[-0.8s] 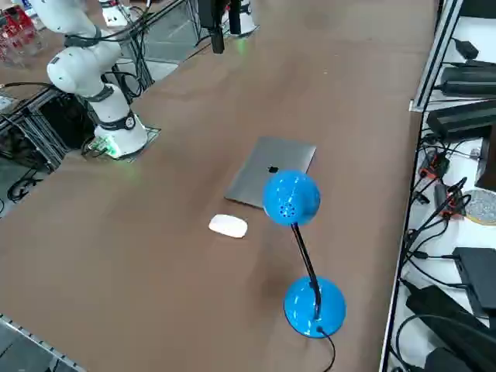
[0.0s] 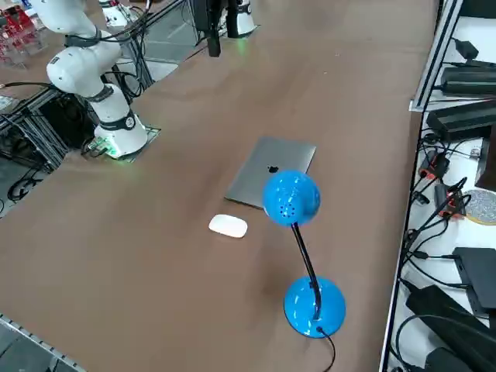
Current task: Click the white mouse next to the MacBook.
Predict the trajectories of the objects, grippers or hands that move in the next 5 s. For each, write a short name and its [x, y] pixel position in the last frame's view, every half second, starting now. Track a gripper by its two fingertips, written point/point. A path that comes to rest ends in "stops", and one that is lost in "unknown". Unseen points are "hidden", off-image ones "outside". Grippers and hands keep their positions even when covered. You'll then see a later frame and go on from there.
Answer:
gripper: [214, 56]/[233, 38] [211, 91]/[232, 72] [214, 139]/[232, 121] [216, 163]/[223, 156] [212, 183]/[213, 182] [215, 197]/[215, 196] [217, 206]/[217, 206] [218, 214]/[218, 214] stops

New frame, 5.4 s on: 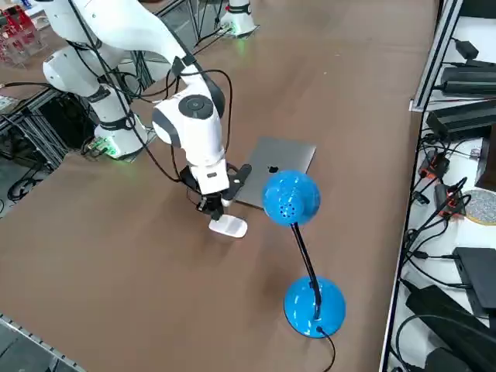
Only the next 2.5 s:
gripper: [217, 217]/[218, 216] [221, 204]/[221, 204] [225, 176]/[226, 174] [219, 140]/[232, 124] [216, 101]/[235, 81] [212, 66]/[231, 48]

